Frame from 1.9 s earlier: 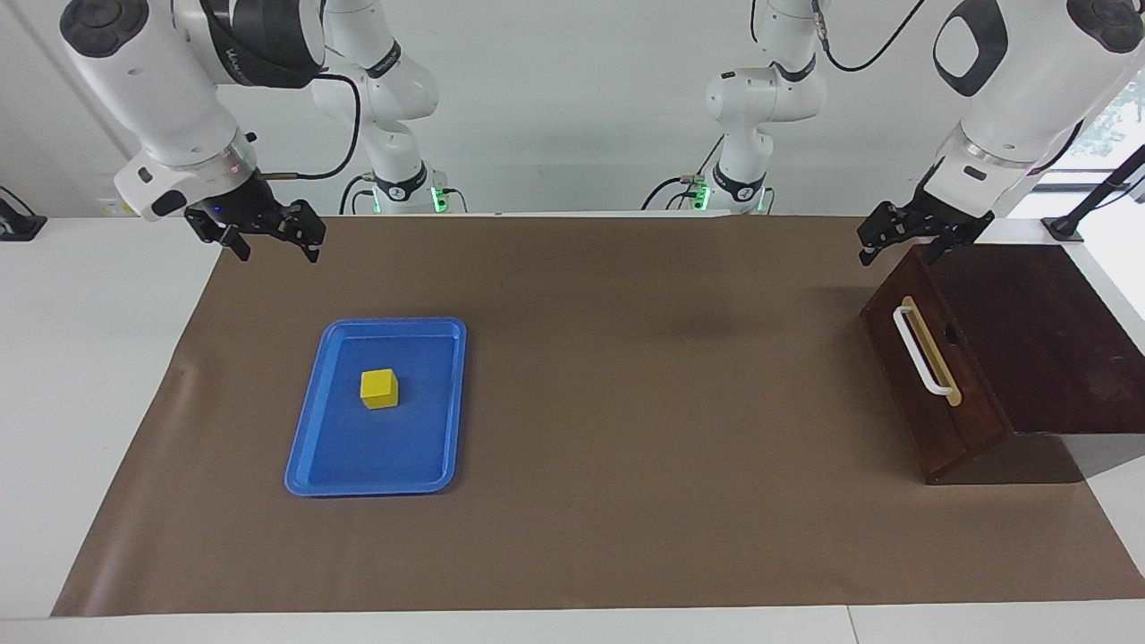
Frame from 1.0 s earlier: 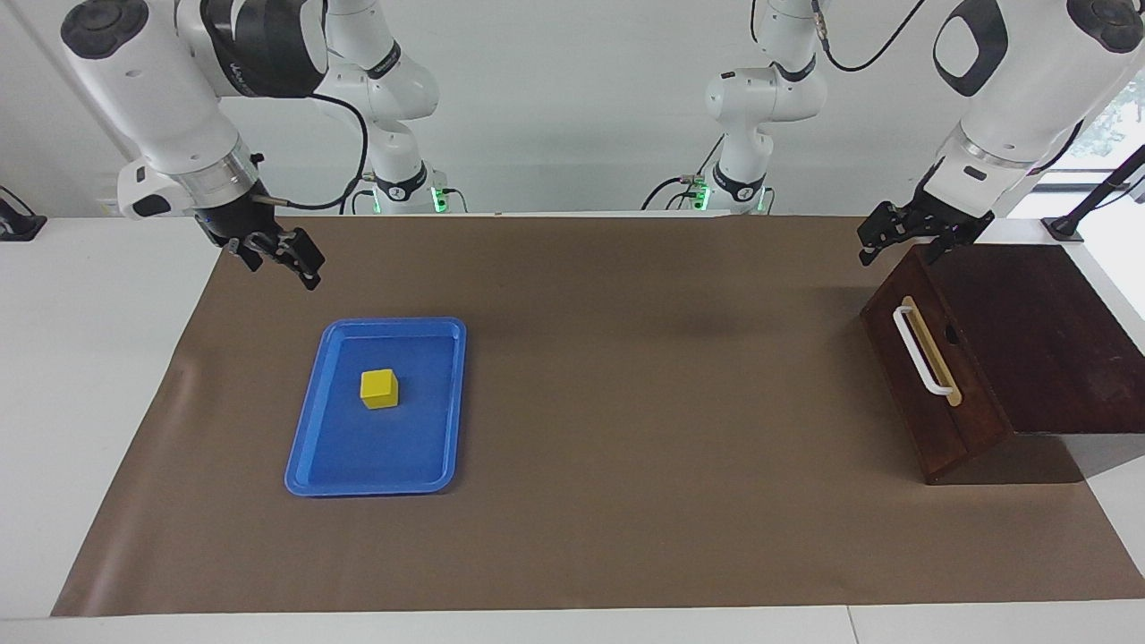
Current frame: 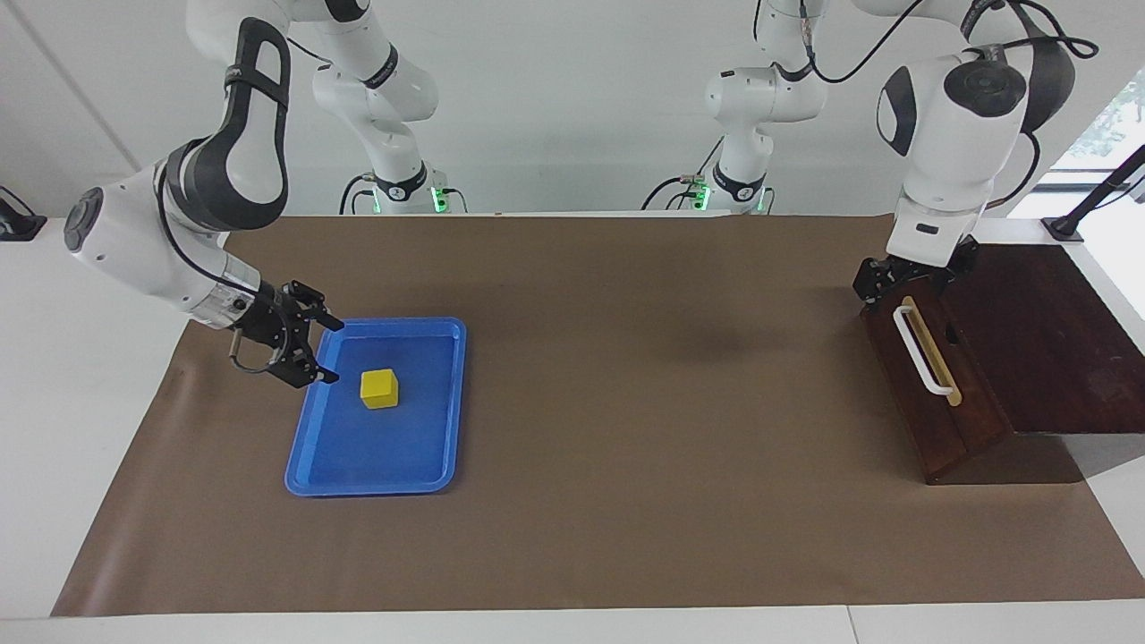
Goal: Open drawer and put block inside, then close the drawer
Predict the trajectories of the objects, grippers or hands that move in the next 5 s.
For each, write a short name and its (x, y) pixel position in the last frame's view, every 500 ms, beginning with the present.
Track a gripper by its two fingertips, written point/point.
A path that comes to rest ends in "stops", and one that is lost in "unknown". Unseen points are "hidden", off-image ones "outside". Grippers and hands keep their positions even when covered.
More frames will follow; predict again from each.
yellow block: (379, 388) (379, 388) (379, 388) (379, 388) (379, 388) (379, 388) (382, 387) (389, 385) (464, 378) (553, 364) (622, 352)
wooden drawer with white handle: (980, 354) (980, 354) (980, 354) (969, 354) (933, 354) (906, 354) stops
robot's left gripper: (876, 307)/(935, 290) (871, 368)/(929, 355) (877, 387)/(935, 377) (853, 393)/(910, 382) (799, 396)/(853, 383) (779, 394)/(832, 382) (781, 391)/(834, 377) (779, 368)/(832, 350) (803, 327)/(837, 294) (813, 298)/(817, 253) (825, 320)/(795, 275)
robot's right gripper: (340, 331)/(335, 379) (344, 354)/(341, 399) (355, 371)/(352, 415) (366, 373)/(362, 416) (373, 372)/(371, 415) (377, 373)/(376, 413) (380, 382)/(381, 405) (377, 382)/(377, 407) (468, 375)/(471, 403) (550, 357)/(553, 385) (619, 346)/(621, 374)

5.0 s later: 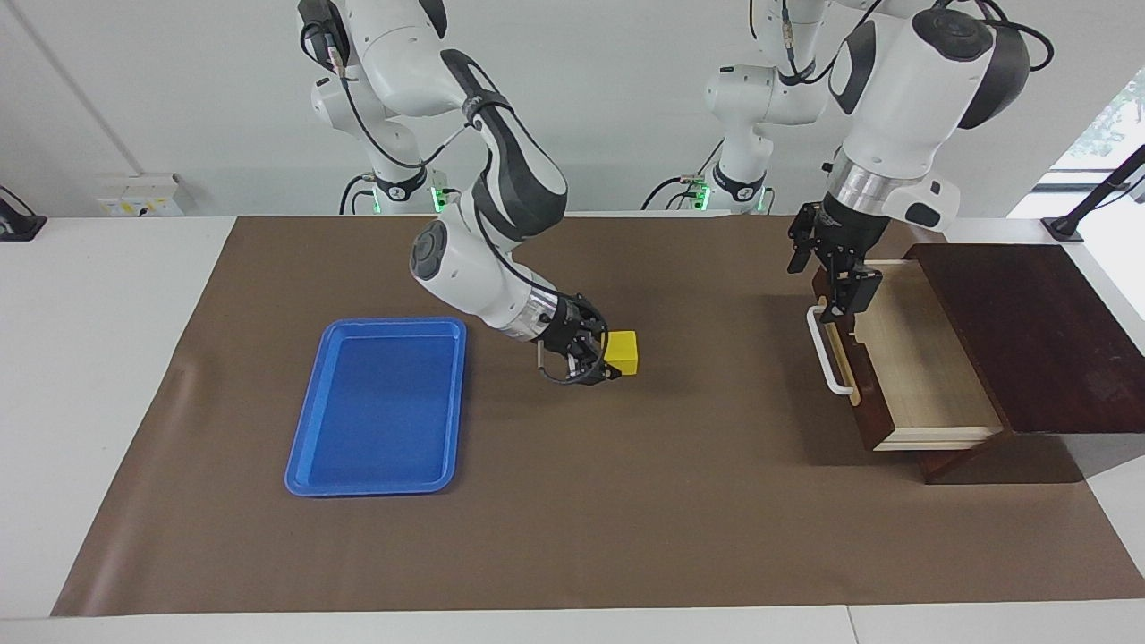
yellow block: (619, 352) (646, 352) (649, 352) (649, 352) (649, 352) (649, 352) (650, 352) (651, 352) (650, 352) (662, 351) (742, 347)
robot's left gripper: (831, 317)/(800, 272) (728, 362)/(711, 315) (708, 365)/(695, 321) (675, 363)/(668, 319) (671, 369)/(664, 324) (664, 371)/(659, 326) (663, 370)/(659, 344) (663, 371)/(660, 344) (661, 370)/(658, 344) (661, 368)/(659, 341) (767, 364)/(758, 335)
robot's right gripper: (613, 347)/(615, 376) (642, 347)/(644, 375) (644, 347)/(646, 375) (644, 347)/(646, 375) (644, 348)/(646, 376) (644, 348)/(646, 376) (646, 346)/(648, 374) (647, 346)/(649, 374) (645, 346)/(646, 378) (613, 344)/(611, 394) (497, 322)/(503, 371)

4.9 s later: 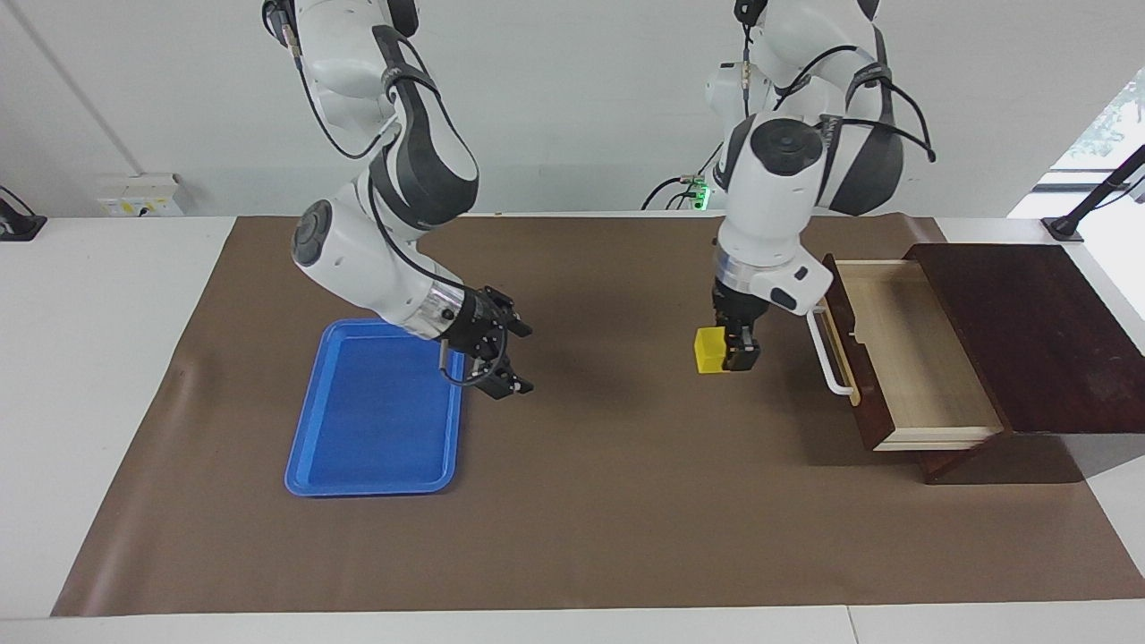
yellow block: (714, 351) (837, 334) (917, 327) (898, 340) (888, 342) (889, 342) (891, 342) (915, 342) hidden hidden hidden
wooden drawer with white handle: (904, 354) (904, 354) (904, 354) (904, 354) (904, 354) (904, 354) (905, 354) (929, 354) (969, 354) (979, 354) (980, 354)
robot's left gripper: (731, 368)/(723, 340) (904, 339)/(888, 310) (937, 349)/(924, 321) (910, 359)/(898, 333) (908, 358)/(893, 326) (923, 354)/(898, 310) (841, 366)/(828, 322) (868, 365)/(851, 321) (944, 359)/(917, 317) (952, 357)/(932, 314) (912, 304)/(936, 271)
robot's right gripper: (524, 335)/(526, 386) (405, 274)/(435, 310) (302, 220)/(359, 236) (275, 233)/(340, 232) (280, 246)/(345, 245) (273, 245)/(336, 245) stops

